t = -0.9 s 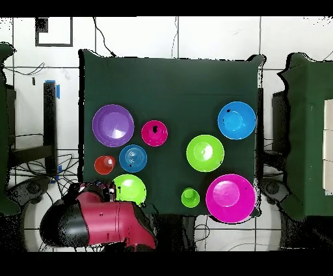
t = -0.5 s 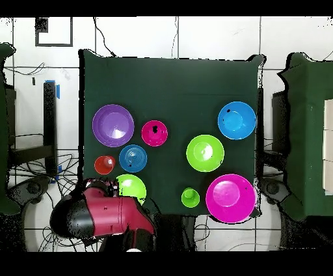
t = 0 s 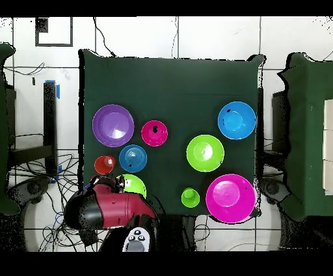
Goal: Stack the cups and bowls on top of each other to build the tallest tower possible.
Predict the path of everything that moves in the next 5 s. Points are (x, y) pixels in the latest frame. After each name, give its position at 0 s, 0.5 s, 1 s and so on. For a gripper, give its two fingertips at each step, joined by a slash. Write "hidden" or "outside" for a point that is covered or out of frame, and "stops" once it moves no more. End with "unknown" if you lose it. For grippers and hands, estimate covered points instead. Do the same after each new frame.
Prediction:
gripper: (111, 175)/(122, 176) (116, 177)/(126, 179) (120, 180)/(129, 182) (125, 177)/(134, 179) (130, 179)/(139, 181) (143, 176)/(153, 178) (156, 174)/(166, 176) (157, 176)/(167, 178) (156, 179)/(166, 180) (162, 178)/(172, 179) (170, 176)/(179, 177)

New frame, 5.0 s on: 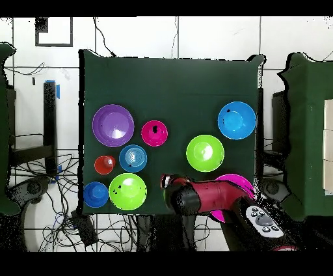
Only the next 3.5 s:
gripper: (170, 176)/(179, 177) (171, 173)/(181, 175) (177, 173)/(187, 174) (185, 175)/(196, 177) (188, 174)/(198, 174) (190, 172)/(201, 172) (197, 172)/(208, 172) (212, 174)/(223, 175)

